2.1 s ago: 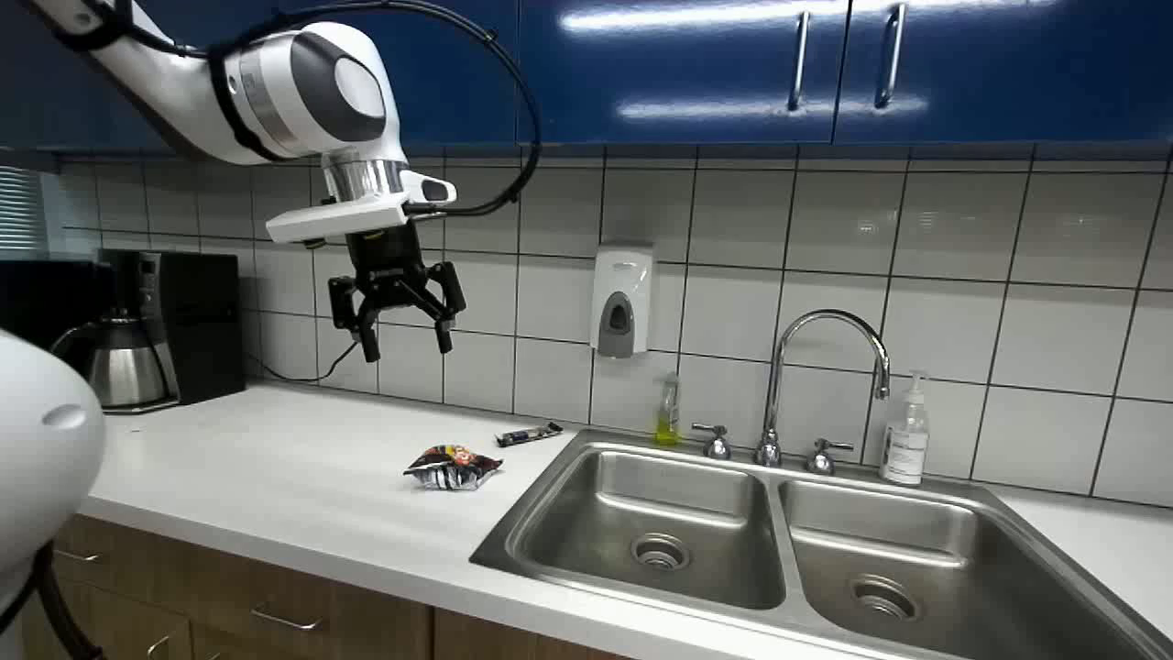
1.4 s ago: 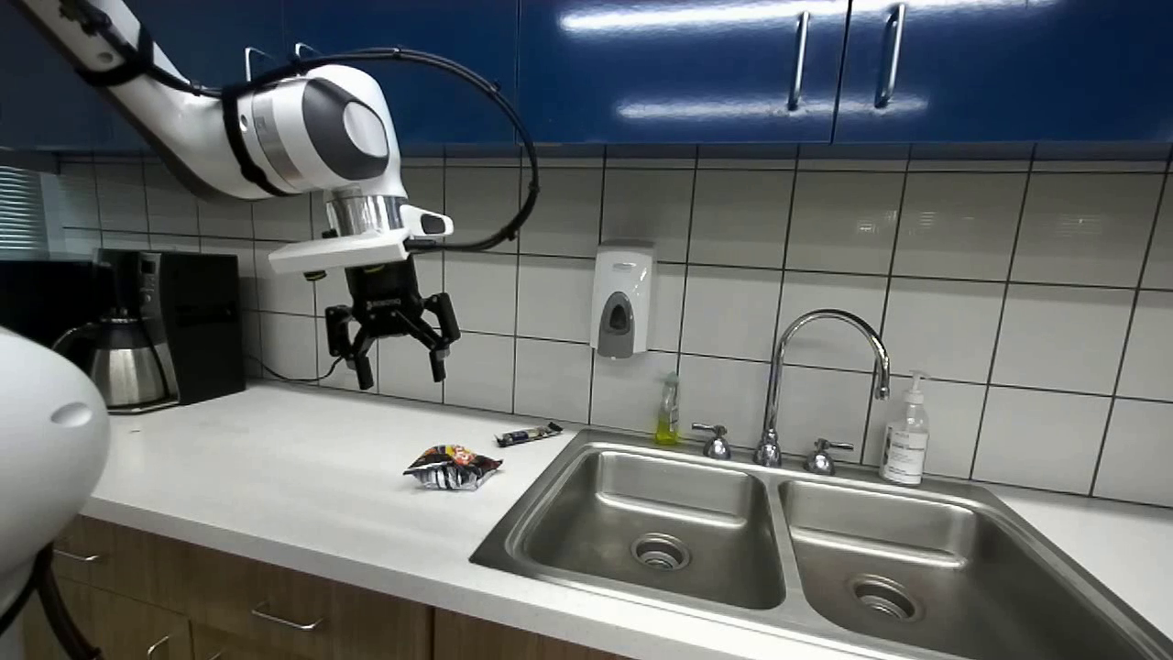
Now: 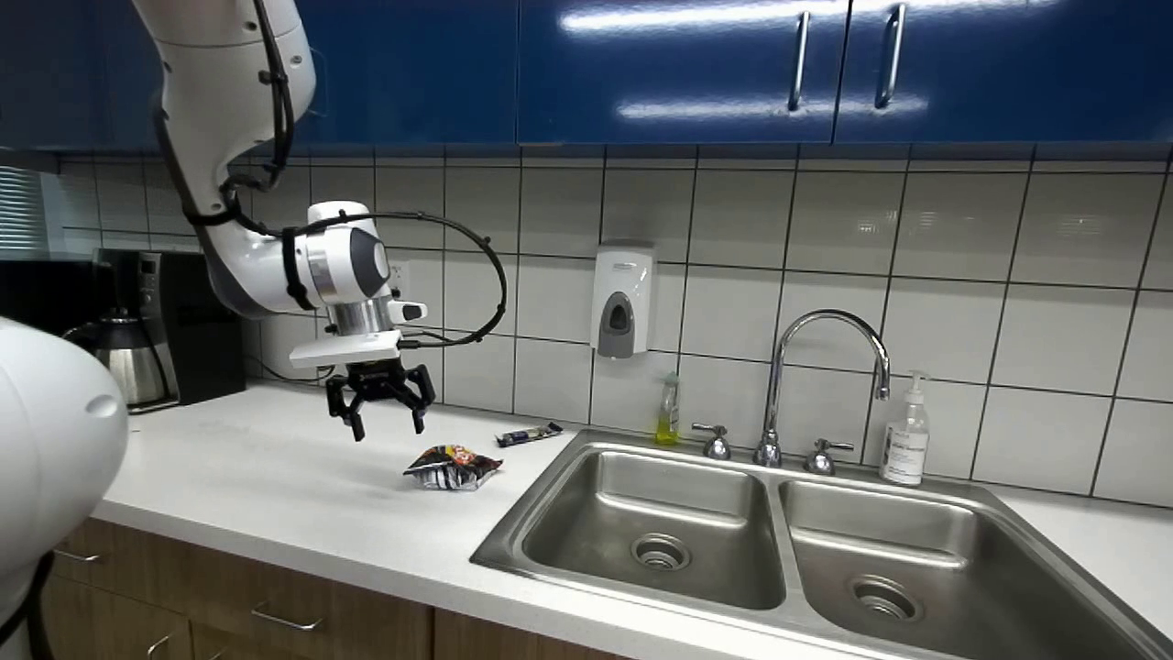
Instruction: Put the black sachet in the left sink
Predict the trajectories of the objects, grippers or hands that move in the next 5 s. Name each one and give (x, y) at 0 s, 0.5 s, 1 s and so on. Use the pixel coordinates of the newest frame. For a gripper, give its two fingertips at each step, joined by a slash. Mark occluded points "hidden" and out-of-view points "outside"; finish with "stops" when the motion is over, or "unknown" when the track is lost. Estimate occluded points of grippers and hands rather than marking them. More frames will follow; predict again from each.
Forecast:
black snack sachet: (453, 467) (453, 467) (453, 467) (453, 468) (463, 469) (472, 466) (480, 448) (494, 426) (513, 431) (543, 449) (571, 469)
gripper: (419, 430)/(362, 439) (442, 433)/(391, 441) (463, 437)/(416, 445) (481, 448)/(436, 457) (474, 461)/(453, 466) (469, 463)/(468, 463) (476, 440)/(476, 440) (492, 416)/(492, 416) (513, 423)/(513, 423) (547, 442)/(547, 442) (574, 459)/(573, 459)

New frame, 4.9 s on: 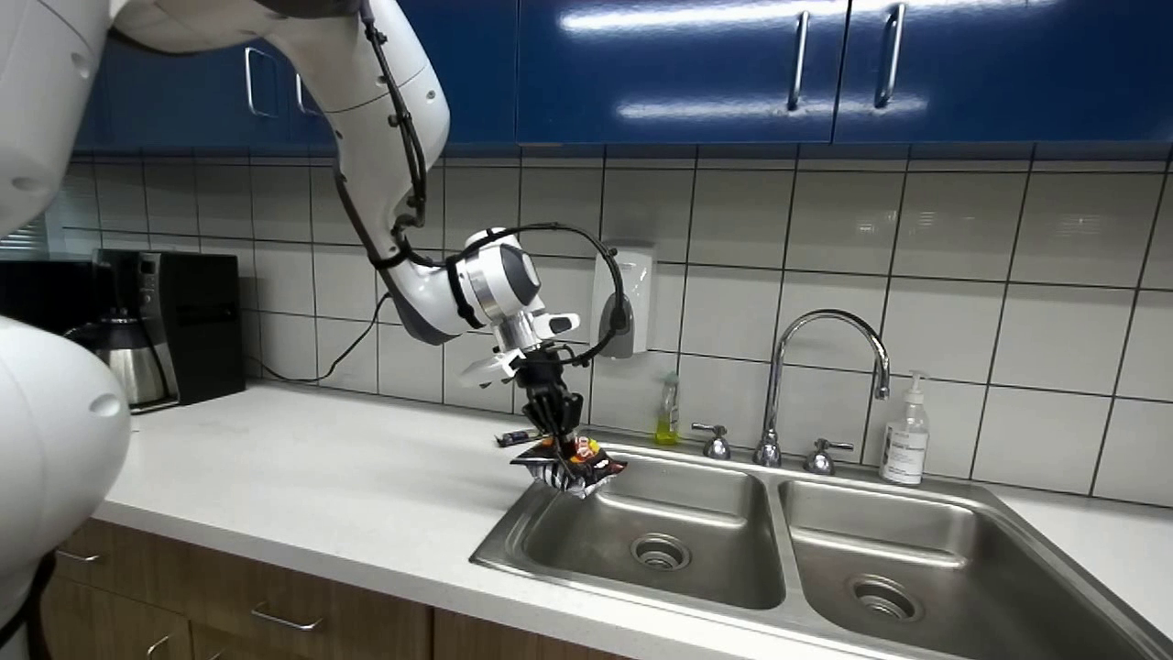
black snack sachet: (568, 466) (591, 493) (611, 516) (622, 531) (630, 539) (634, 539) (638, 554) (649, 574) stops
gripper: (571, 456)/(571, 456) (592, 487)/(592, 487) (616, 502)/(615, 502) (624, 519)/(624, 519) (632, 527)/(632, 527) (635, 527)/(635, 527) (640, 542)/(640, 541) (652, 570)/(651, 570) (656, 569)/(651, 568) (661, 558)/(637, 554) (655, 523)/(624, 518)

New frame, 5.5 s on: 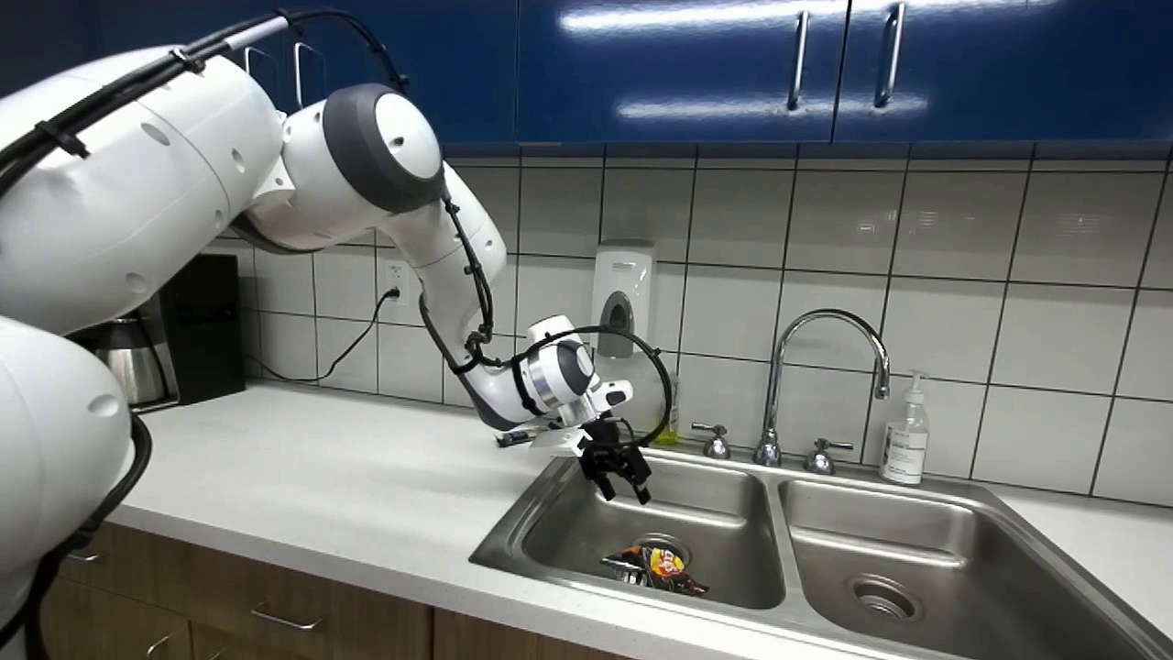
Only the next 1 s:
gripper: (646, 501)/(612, 500) (606, 476)/(564, 479) (569, 464)/(522, 468)

